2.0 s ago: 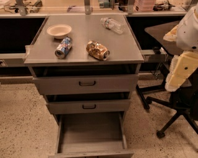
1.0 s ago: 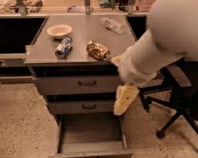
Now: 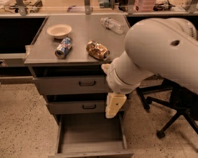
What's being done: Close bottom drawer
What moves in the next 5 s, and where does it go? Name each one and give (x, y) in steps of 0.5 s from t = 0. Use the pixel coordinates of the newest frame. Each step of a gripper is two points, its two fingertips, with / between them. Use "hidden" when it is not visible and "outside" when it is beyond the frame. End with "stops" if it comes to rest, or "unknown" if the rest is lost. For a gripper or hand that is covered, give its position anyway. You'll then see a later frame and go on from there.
robot gripper with yellow fingers: (102, 66)/(109, 117) (105, 85)/(108, 127) (106, 96)/(109, 132) (109, 100)/(111, 135) (116, 112)/(118, 144) (117, 133)/(118, 146) (114, 143)/(115, 148) (108, 149)/(108, 151) (102, 154)/(103, 156) (102, 155)/(103, 157) (102, 157)/(103, 157)

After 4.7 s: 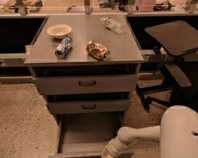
grey drawer with black handle: (91, 136) (91, 136) (91, 136) (91, 136) (91, 136) (91, 132) (91, 131) (91, 131) (91, 132) (91, 131) (90, 129)
robot gripper with yellow fingers: (101, 156)/(102, 157) (103, 157)/(104, 157) (103, 157)/(104, 157) (103, 157)/(104, 157) (103, 157)/(104, 157) (104, 150)/(105, 157) (103, 151)/(104, 157) (102, 157)/(103, 157) (103, 157)/(103, 157) (104, 155)/(104, 157) (106, 149)/(104, 157)

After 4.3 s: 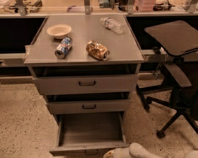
grey drawer with black handle: (91, 132) (91, 129) (90, 127) (90, 125) (90, 125) (90, 126) (90, 127) (90, 126) (90, 125) (90, 123) (90, 121)
robot gripper with yellow fingers: (103, 156)/(104, 157) (105, 151)/(104, 157) (108, 145)/(104, 157) (109, 141)/(105, 157) (106, 144)/(103, 157) (102, 148)/(101, 155) (102, 147)/(102, 149) (102, 145)/(102, 147) (102, 143)/(102, 144) (102, 140)/(102, 142) (101, 138)/(101, 139)

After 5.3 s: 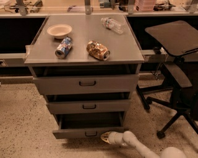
grey drawer with black handle: (90, 120) (90, 118) (90, 116) (90, 115) stops
robot gripper with yellow fingers: (101, 136)/(101, 138) (102, 133)/(101, 140) (103, 130)/(100, 142) (102, 130)/(100, 141) (102, 132)/(102, 137) (103, 131)/(103, 133) (104, 128)/(102, 138) (105, 125)/(102, 143) (105, 125)/(102, 140) (105, 125)/(103, 134) (105, 124)/(104, 127)

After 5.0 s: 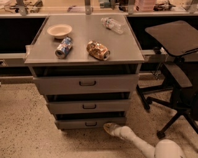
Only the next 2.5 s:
robot gripper with yellow fingers: (105, 124)/(104, 127) (105, 124)/(103, 131) (105, 123)/(103, 136) (105, 124)/(103, 138) (105, 126)/(103, 135) (105, 128)/(104, 132)

